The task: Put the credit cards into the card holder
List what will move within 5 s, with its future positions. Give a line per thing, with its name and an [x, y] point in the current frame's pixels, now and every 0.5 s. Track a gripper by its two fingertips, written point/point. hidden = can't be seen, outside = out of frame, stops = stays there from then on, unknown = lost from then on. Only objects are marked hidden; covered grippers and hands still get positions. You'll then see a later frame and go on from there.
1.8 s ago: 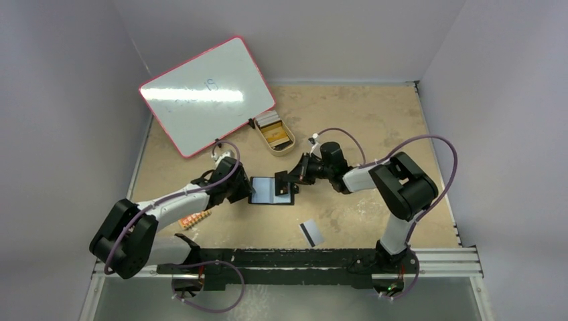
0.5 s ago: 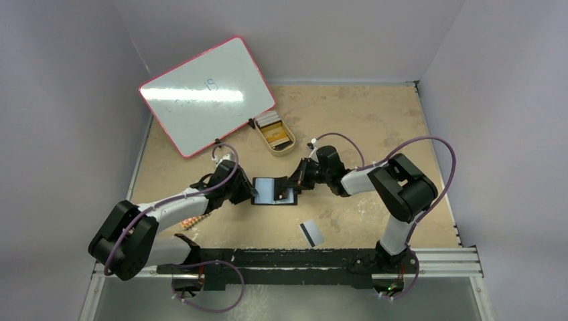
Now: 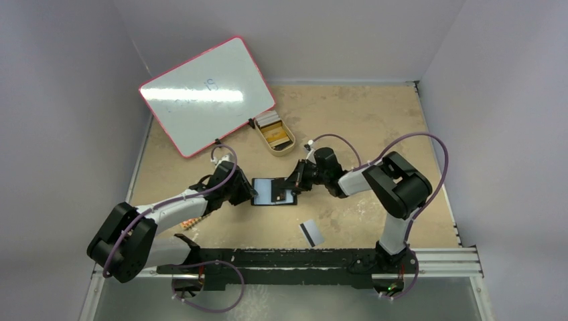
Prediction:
robot's left gripper: [250, 197]/[256, 194] [250, 197]/[256, 194] [251, 198]/[257, 195] [253, 201]/[259, 197] [254, 201]/[259, 198] [254, 202]/[260, 198] [257, 201]/[262, 197] [253, 203]/[259, 198] [257, 205]/[264, 202] [289, 219]/[291, 218] [291, 217]/[293, 216]
robot's right gripper: [281, 186]/[281, 186] [279, 186]/[279, 186] [274, 185]/[277, 186] [274, 184]/[280, 186] [270, 187]/[276, 189] [272, 188]/[278, 189] [271, 188]/[276, 188] [274, 188]/[282, 187] [300, 203]/[312, 205] [315, 224]/[327, 229] [306, 224]/[317, 229]

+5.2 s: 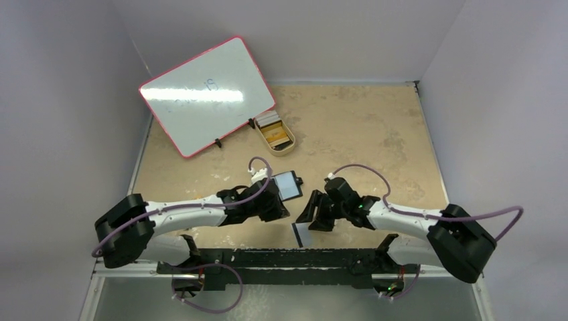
robot's left gripper: [285, 214]/[288, 213] [274, 224]/[277, 223] [287, 224]/[288, 223] [286, 230]/[289, 228] [291, 230]/[294, 229] [287, 226]/[289, 225] [253, 175]/[269, 169] [222, 173]/[240, 168] [213, 176]/[231, 170] [210, 175]/[228, 169] [208, 176]/[226, 169]
robot's right gripper: [297, 222]/[308, 227] [283, 213]/[294, 216] [302, 227]/[314, 228] [298, 229]/[309, 231] [294, 227]/[304, 231] [292, 220]/[301, 223] [288, 147]/[302, 145] [285, 119]/[294, 107] [278, 124]/[279, 110] [277, 123]/[275, 110] [270, 126]/[268, 116]

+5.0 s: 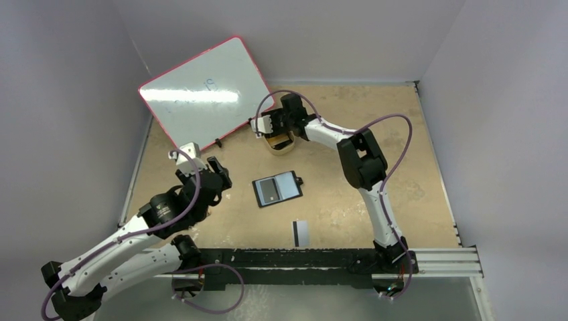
gold card with black stripe: hidden hidden hidden [272, 128] [263, 118] [270, 150] [269, 157] [266, 159] [264, 160] [263, 163] [268, 180]
robot's left gripper: [208, 176]/[226, 169] [209, 176]/[227, 170] [212, 175]/[230, 169] [218, 177]/[236, 170] [234, 169]/[248, 162] [238, 160]/[249, 153] [254, 159]/[266, 153] [252, 163]/[263, 154] [262, 157]/[265, 155] [259, 161]/[260, 161] [266, 175]/[267, 175]
robot's right gripper: [270, 126]/[268, 116] [269, 123]/[268, 117] [269, 119]/[269, 118] [270, 112]/[270, 112] [265, 116]/[265, 116] [274, 151]/[274, 151] [272, 156]/[272, 156] [273, 155]/[273, 155] [270, 158]/[270, 158] [276, 149]/[278, 148] [288, 159]/[297, 158]

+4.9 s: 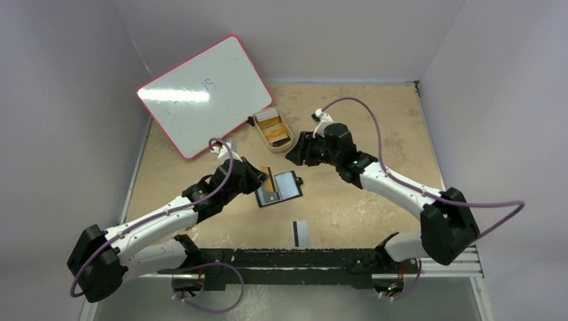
gold card with black stripe: [267, 179] [272, 185] [268, 191] [269, 192] [270, 190] [270, 191] [272, 190] [273, 188] [272, 188] [269, 188] [266, 188]
robot's left gripper: [266, 175]/[267, 175] [272, 181]/[273, 181] [270, 188]/[270, 188] [269, 189]/[270, 189] [272, 188]/[272, 188] [272, 187]/[273, 187] [274, 187]/[274, 186] [274, 184]/[275, 183] [270, 183]/[276, 180] [273, 183]/[281, 180] [266, 184]/[275, 180]
robot's right gripper: [287, 156]/[296, 155] [293, 173]/[302, 171] [293, 179]/[298, 178] [295, 183]/[298, 182] stops

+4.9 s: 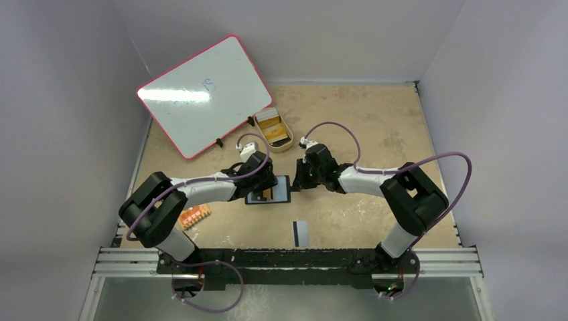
robot's left gripper: [266, 183]/[276, 180] [262, 184]/[272, 181] [262, 184]/[272, 181] [262, 184]/[273, 181] [262, 184]/[273, 181] [256, 185]/[268, 181] [252, 186]/[265, 182] [249, 188]/[262, 184] [259, 187]/[271, 183] [267, 188]/[278, 182] [261, 187]/[274, 182]
robot's right gripper: [294, 184]/[296, 184] [293, 185]/[295, 185] [286, 182]/[292, 181] [283, 190]/[292, 187] [289, 184]/[290, 184] [290, 183]/[290, 183] [290, 186]/[290, 186] stops

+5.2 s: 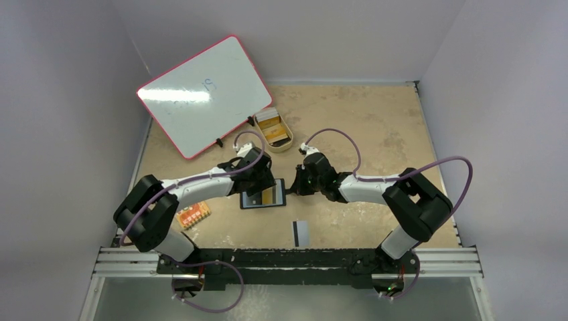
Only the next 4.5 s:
robot's left gripper: [261, 189]/[274, 183] [268, 189]/[280, 183] [260, 188]/[275, 182] [244, 187]/[261, 181] [247, 190]/[263, 184] [252, 190]/[268, 184] [253, 189]/[269, 182] [246, 192]/[262, 186] [248, 191]/[264, 186] [256, 193]/[271, 187]

